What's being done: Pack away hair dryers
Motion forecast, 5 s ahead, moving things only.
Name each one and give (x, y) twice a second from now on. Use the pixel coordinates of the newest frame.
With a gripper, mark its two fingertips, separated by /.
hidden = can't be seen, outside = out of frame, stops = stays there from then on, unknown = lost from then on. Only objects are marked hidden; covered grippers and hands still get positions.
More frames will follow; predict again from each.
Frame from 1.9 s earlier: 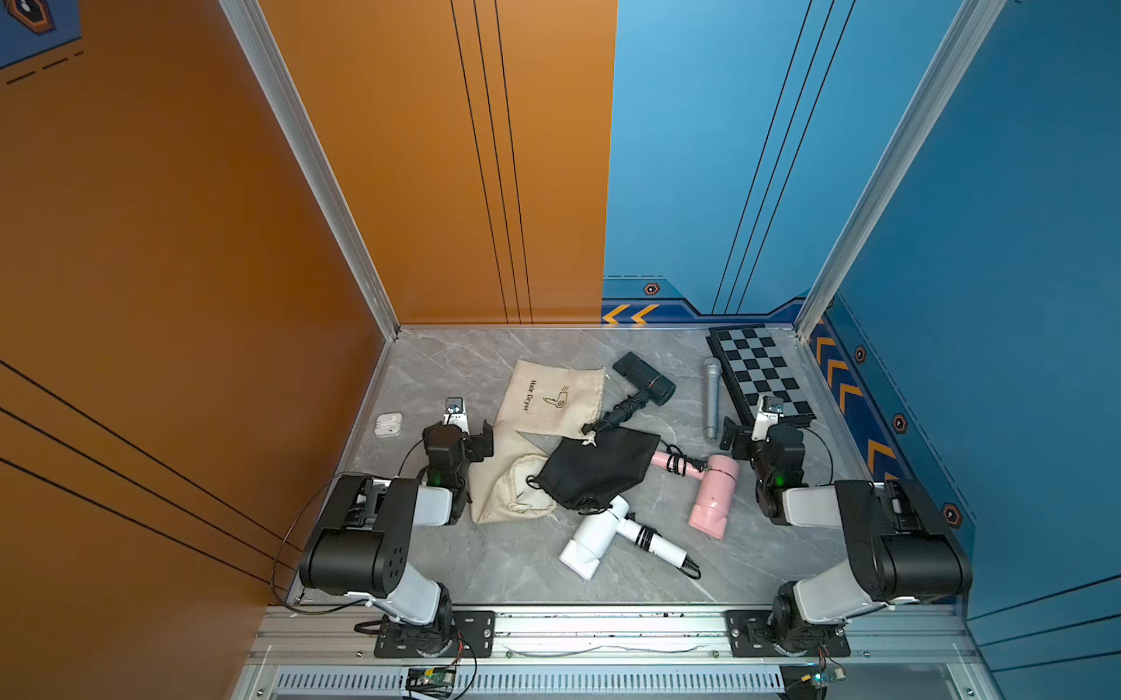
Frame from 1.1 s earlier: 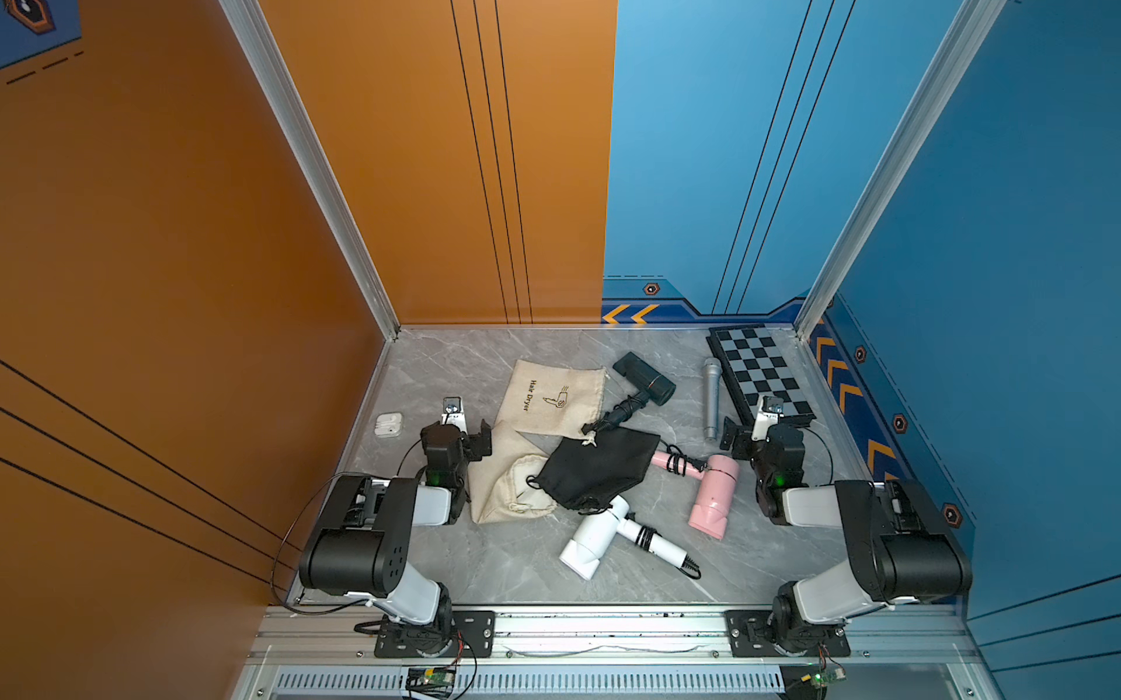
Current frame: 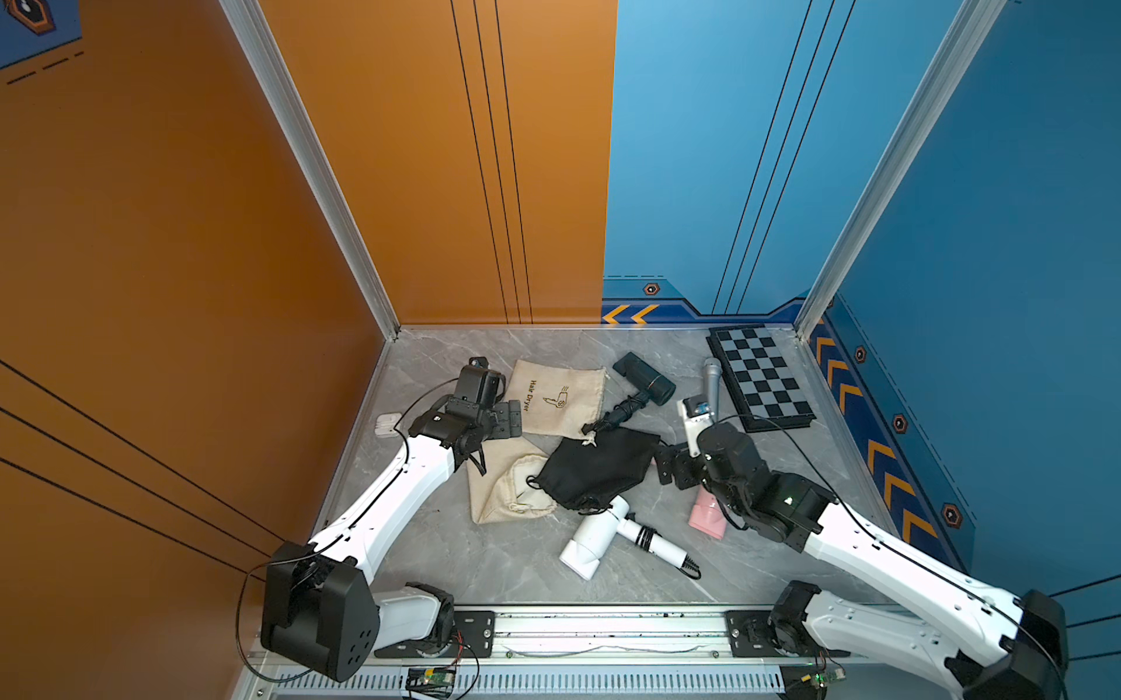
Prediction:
white hair dryer: (618, 537) (618, 537) (618, 537) (618, 537) (618, 536) (615, 528) (617, 507) (607, 482) (591, 436) (580, 420) (574, 417)
robot's left gripper: (470, 417)/(513, 414) (481, 443)/(522, 438) (481, 436)/(520, 427) (483, 425)/(522, 414) (476, 410)/(513, 396) (470, 404)/(506, 388) (470, 402)/(505, 385) (515, 396)/(549, 391) (553, 396)/(582, 409) (563, 380)/(588, 399) (563, 384)/(580, 397)
robot's right gripper: (655, 444)/(698, 432) (636, 526)/(671, 496) (637, 554)/(668, 521) (637, 557)/(666, 527) (637, 556)/(659, 534) (636, 559)/(652, 542) (642, 529)/(659, 514) (638, 503)/(654, 486) (623, 447)/(640, 429) (611, 427)/(626, 408) (605, 425)/(619, 405)

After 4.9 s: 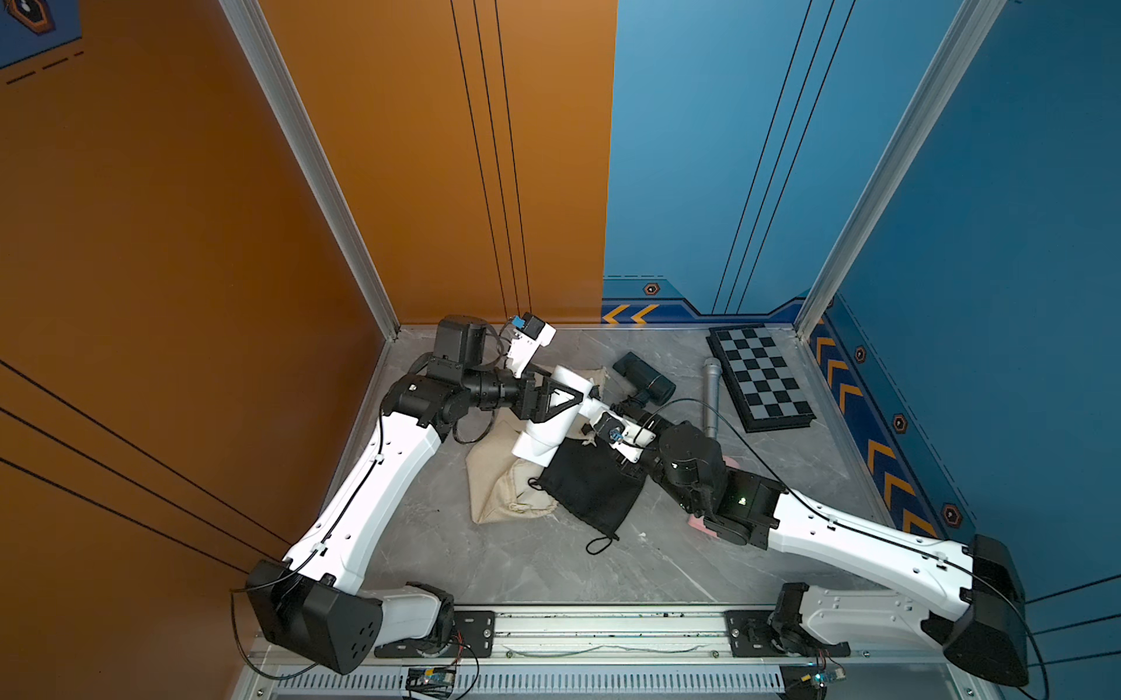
white hair dryer: (575, 418) (571, 413) (569, 409) (564, 398) (570, 390) (573, 383) (568, 379) stops
robot's left gripper: (561, 383)/(580, 397) (564, 383)/(582, 396) (563, 384)/(578, 394) (560, 371)/(578, 380) (569, 359)/(591, 370) (569, 356)/(592, 366) (555, 349)/(581, 357) (547, 343)/(573, 351) (550, 354)/(575, 362) stops
robot's right gripper: (605, 425)/(620, 406) (602, 416)/(616, 396) (599, 411)/(613, 391) (592, 400)/(611, 385) (591, 390)/(613, 387) (584, 386)/(605, 389) (579, 378)/(603, 389) (607, 394)/(636, 395) (596, 421)/(621, 407) (579, 426)/(602, 412) (579, 415)/(592, 408)

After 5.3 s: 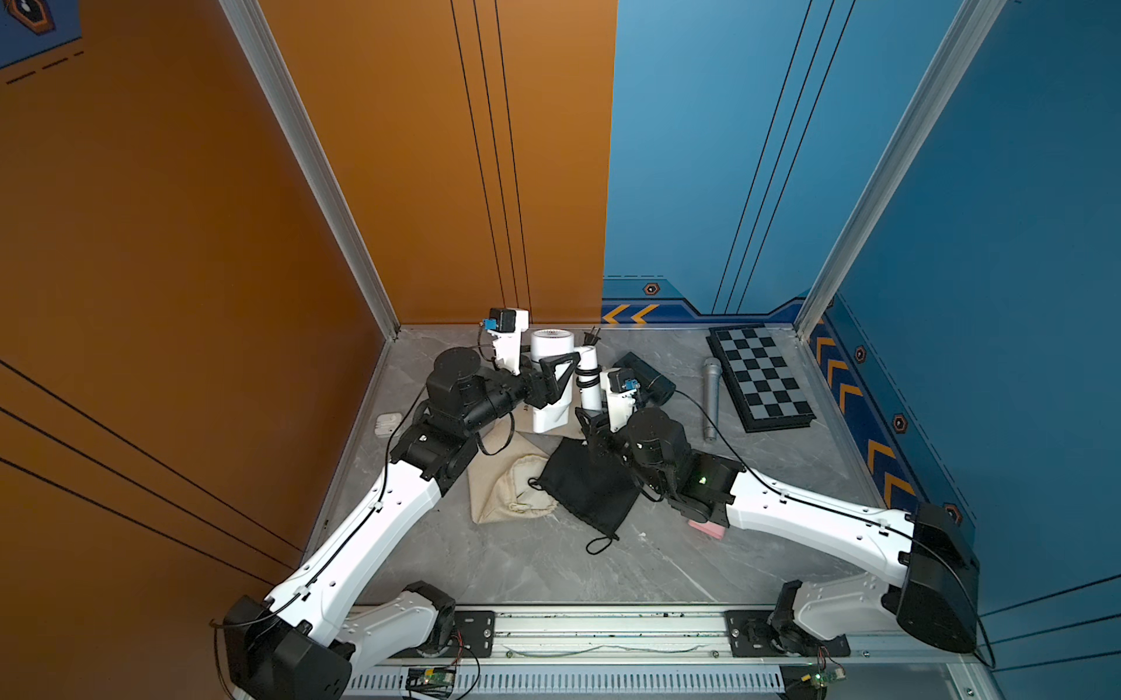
white hair dryer: (564, 378) (561, 379) (558, 380) (575, 367) (584, 356) (585, 350) (586, 350) (596, 352) (608, 355) (620, 357) (649, 364)
robot's left gripper: (554, 348)/(579, 357) (554, 351)/(579, 359) (544, 349)/(568, 354) (564, 346)/(582, 341) (573, 331)/(588, 324) (577, 325)/(591, 317) (577, 326)/(592, 318) (577, 321)/(591, 314) (572, 322)/(588, 314) (526, 325)/(551, 314) (523, 437)/(555, 433)
robot's right gripper: (576, 411)/(591, 405) (569, 410)/(584, 408) (595, 402)/(626, 395) (627, 381)/(650, 376) (615, 362)/(626, 364) (611, 344)/(615, 346) (606, 348)/(611, 350) (601, 349)/(604, 351) (602, 353)/(605, 353) (633, 361)/(639, 365) (703, 368)/(713, 375)

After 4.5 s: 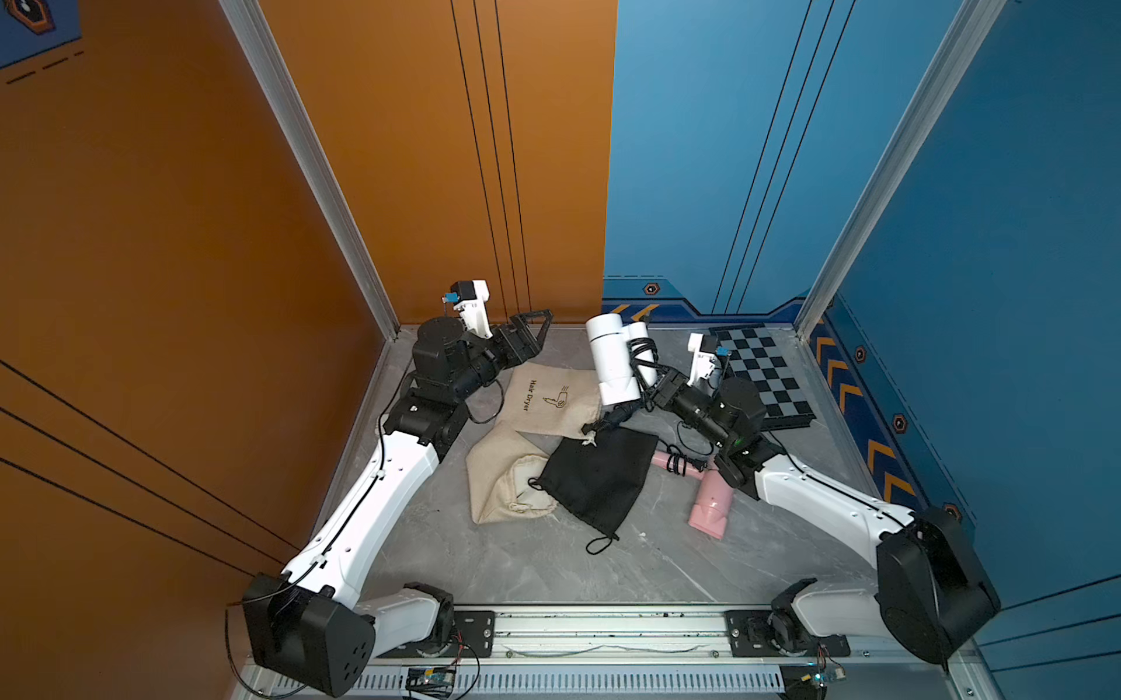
white hair dryer: (620, 357) (649, 364) (677, 371) (706, 378) (704, 379) (692, 380) (704, 382) (724, 385) (744, 388) (722, 404) (709, 418)
black drawstring bag: (595, 480) (595, 480) (595, 480) (595, 480) (595, 477) (547, 428) (553, 423) (577, 431) (601, 439) (608, 427) (599, 415)
robot's left gripper: (526, 325)/(551, 314) (523, 437)/(555, 433) (532, 479)/(564, 485) (543, 486)/(573, 485) (559, 483)/(560, 483) (538, 413)/(539, 413) (501, 340)/(502, 340) (589, 409)/(589, 410) (621, 376)/(649, 397) (564, 416)/(592, 437) (595, 448)/(618, 470)
robot's right gripper: (633, 361)/(639, 365) (703, 368)/(713, 375) (713, 378)/(724, 384) (712, 378)/(723, 384) (711, 379)/(721, 385) (703, 378)/(714, 383) (677, 387)/(689, 390) (718, 378)/(730, 383) (755, 390)/(768, 398) (727, 402)/(740, 408) (716, 414)/(728, 420)

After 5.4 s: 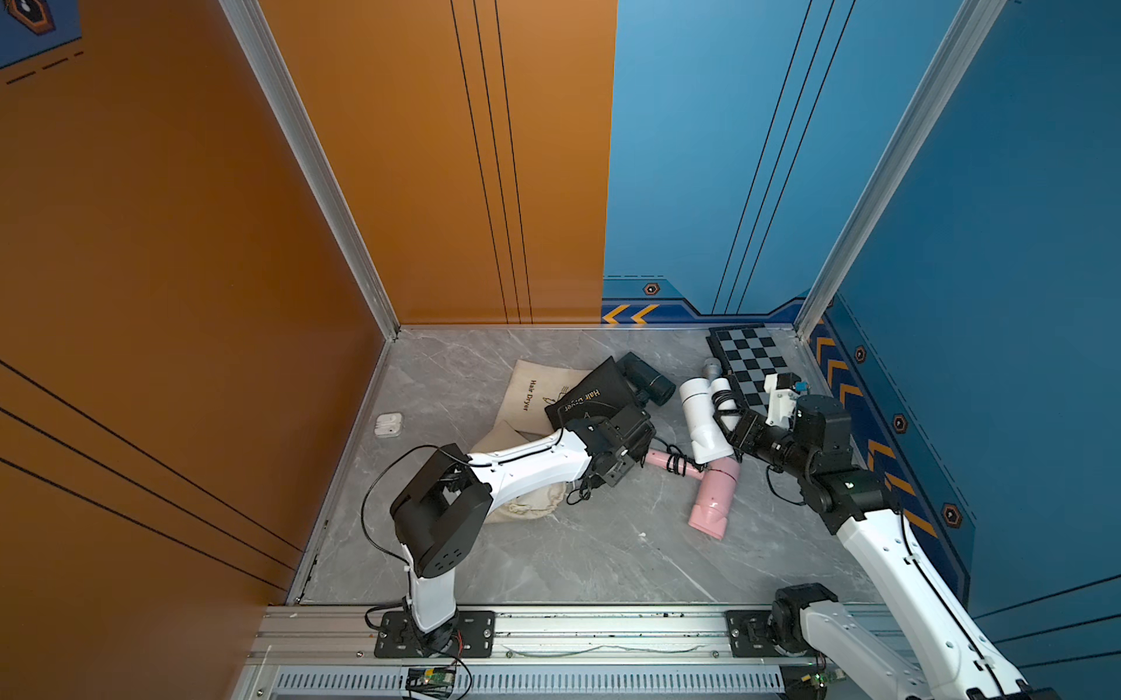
white hair dryer: (709, 418) (711, 409) (669, 429) (656, 440) (643, 469) (637, 486) (631, 489) (618, 481) (621, 468) (659, 455) (668, 471)
black drawstring bag: (599, 415) (604, 415) (557, 380) (591, 423) (594, 432) (597, 425) (598, 423) (601, 418) (600, 414) (599, 424) (605, 429)
robot's left gripper: (595, 444)/(616, 465) (602, 435)/(602, 436) (549, 350)/(550, 350) (572, 414)/(573, 414) (588, 434)/(589, 434) (596, 418)/(597, 418) (601, 420)/(602, 420) (602, 425)/(603, 425) (595, 427)/(596, 427) (590, 426)/(591, 426) (610, 419)/(611, 419)
robot's right gripper: (716, 414)/(728, 420) (718, 408)/(729, 413) (675, 423)/(686, 426) (662, 433)/(673, 435) (649, 465)/(659, 466) (640, 480)/(651, 480) (634, 479)/(645, 480) (620, 472)/(630, 474) (627, 455)/(636, 459) (672, 450)/(684, 454) (665, 470)/(677, 472)

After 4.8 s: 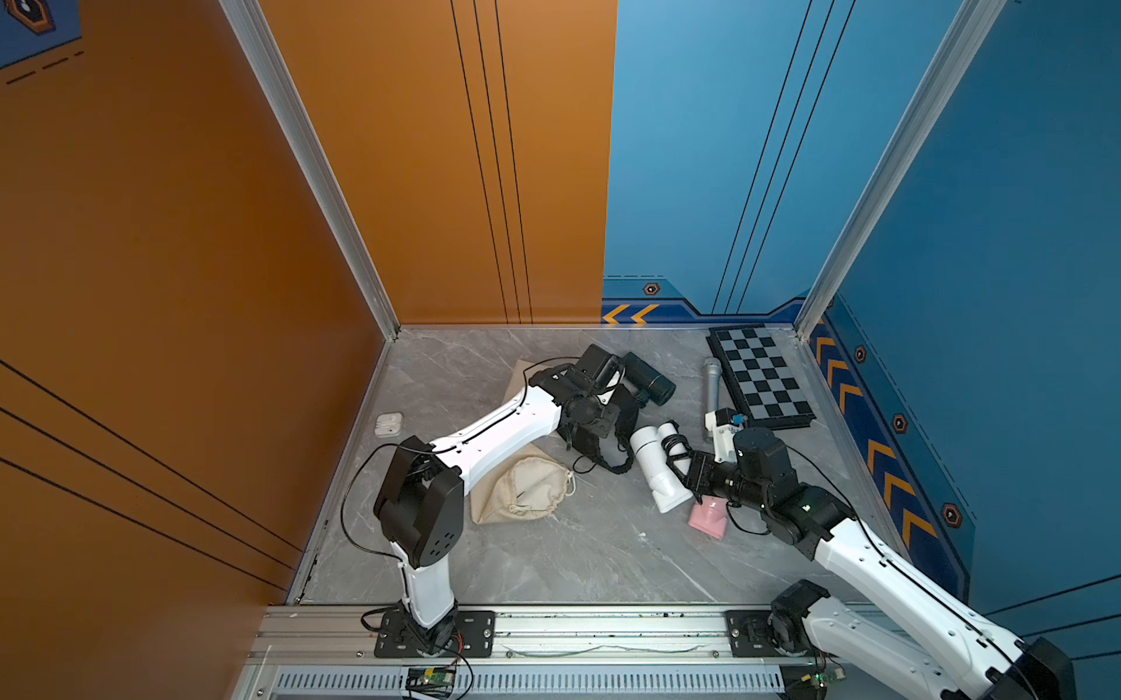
white hair dryer: (666, 466) (672, 479) (667, 488) (656, 489) (648, 482) (641, 471) (634, 457) (632, 448) (632, 439) (636, 429) (633, 427)
black drawstring bag: (603, 427) (609, 432) (611, 434) (611, 431) (611, 428) (611, 426) (612, 423) (615, 419) (618, 412) (623, 400) (621, 399)
robot's left gripper: (603, 418)/(603, 419) (620, 437)/(620, 437) (624, 442)/(624, 442) (623, 437)/(624, 437) (624, 433)/(624, 434) (625, 431)/(626, 432) (627, 429)/(628, 430) (627, 428)/(628, 429) (633, 424)/(634, 425) (625, 429)/(626, 429) (629, 434)/(630, 435)
robot's right gripper: (669, 461)/(681, 464) (669, 479)/(681, 480) (674, 484)/(687, 485) (658, 489)/(671, 490) (646, 480)/(658, 482) (644, 465)/(655, 470) (635, 448)/(645, 453) (642, 434)/(651, 440) (633, 435)/(642, 441) (645, 418)/(653, 425) (641, 423)/(649, 430)

